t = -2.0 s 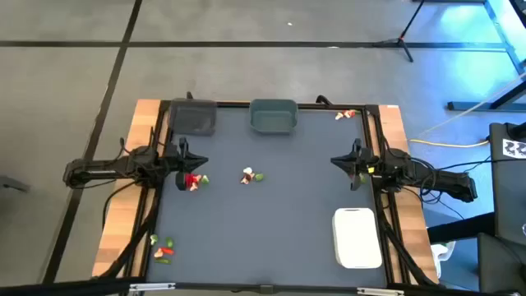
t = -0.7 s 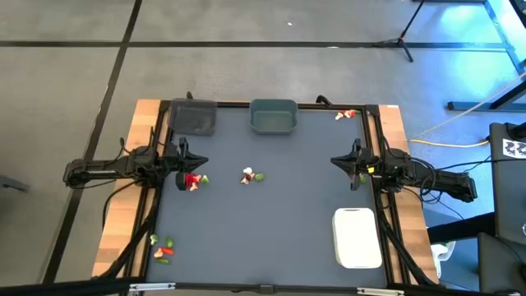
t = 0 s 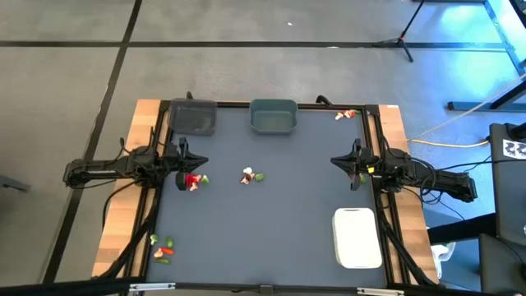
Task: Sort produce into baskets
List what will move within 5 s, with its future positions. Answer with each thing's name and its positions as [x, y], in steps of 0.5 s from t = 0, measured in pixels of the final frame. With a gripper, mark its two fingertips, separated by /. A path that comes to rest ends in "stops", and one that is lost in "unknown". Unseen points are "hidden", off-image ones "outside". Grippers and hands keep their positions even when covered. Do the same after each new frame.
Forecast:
robot's left gripper: [208, 160]/[208, 161] [208, 156]/[208, 156] [200, 148]/[200, 149] [214, 146]/[214, 146] [231, 148]/[231, 148] [232, 142]/[233, 143] [246, 161]/[246, 162] [249, 164]/[249, 164] [245, 154]/[248, 162] [246, 159]/[248, 167] [245, 166]/[247, 174]

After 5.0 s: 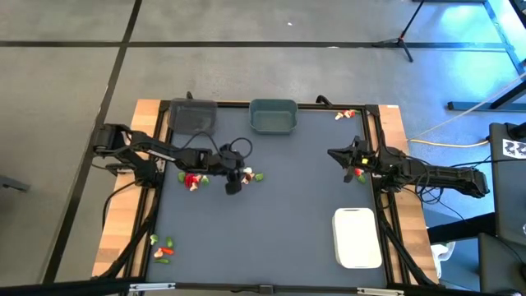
white toy mushroom: [247, 171] [247, 171] [247, 171] [253, 168] [262, 156] [269, 136] [267, 124] hidden hidden hidden hidden
robot's left gripper: [245, 166]/[247, 174] [245, 166]/[246, 173] [247, 169]/[248, 175] [248, 171]/[248, 172] [264, 157]/[264, 159] [267, 132]/[268, 134] [266, 119]/[266, 120] [263, 112]/[264, 113] [261, 111]/[263, 113] [261, 109]/[265, 114] [264, 120]/[267, 126]

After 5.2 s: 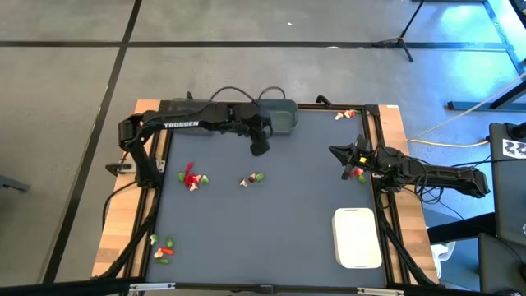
brown toy mushroom: [243, 183] hidden hidden hidden hidden hidden hidden hidden hidden [265, 132] [266, 125]
robot's left gripper: [263, 131]/[266, 137] [255, 164]/[256, 170] [247, 179]/[246, 185] [247, 181]/[246, 188] [244, 183]/[243, 187] [245, 180]/[244, 185] [239, 179]/[238, 188] [240, 182]/[239, 186] [255, 168]/[255, 172] [263, 140]/[264, 144] [265, 122]/[268, 125]

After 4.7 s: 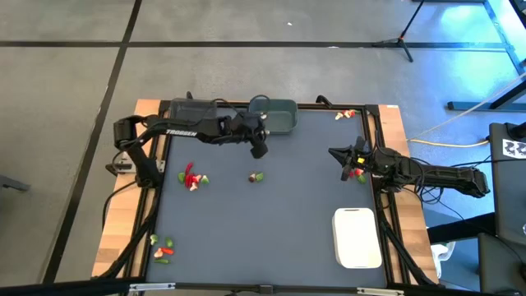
brown toy mushroom: [265, 132] [266, 118] [267, 123] stops
dark-capped toy mushroom: [252, 178] [252, 178] [252, 178] [252, 178] hidden hidden hidden hidden hidden [257, 158] [264, 138]
robot's left gripper: [265, 130]/[266, 133] [265, 117]/[267, 120] [262, 113]/[268, 120] [266, 127]/[270, 135] [262, 161]/[264, 170] [254, 170]/[255, 179] [253, 173]/[254, 182] [254, 178]/[254, 182] [254, 176]/[255, 179] [259, 157]/[260, 160] [266, 137]/[267, 140]

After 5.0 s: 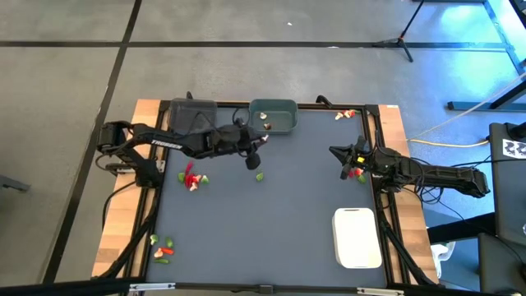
dark-capped toy mushroom: [264, 138] [265, 127] [265, 115] [265, 113] hidden hidden [256, 125] stops
robot's left gripper: [266, 137]/[267, 140] [262, 120]/[264, 123] [267, 113]/[269, 115] [266, 113]/[269, 115] [266, 113]/[272, 120] [265, 127]/[269, 134] [243, 149]/[246, 155] [221, 159]/[226, 166] [209, 169]/[215, 178] [204, 173]/[210, 182] [204, 176]/[208, 185]

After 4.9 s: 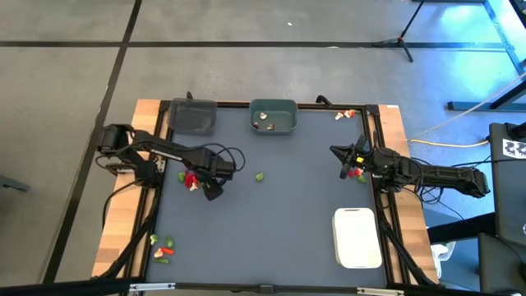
robot's left gripper: [203, 175]/[208, 185] [204, 179]/[206, 183] [217, 175]/[218, 179] [237, 160]/[238, 163] [250, 145]/[252, 149] [258, 129]/[260, 132] [259, 122]/[261, 124] [258, 118]/[260, 120] [256, 116]/[261, 121] [254, 117]/[259, 122] [245, 130]/[249, 136]

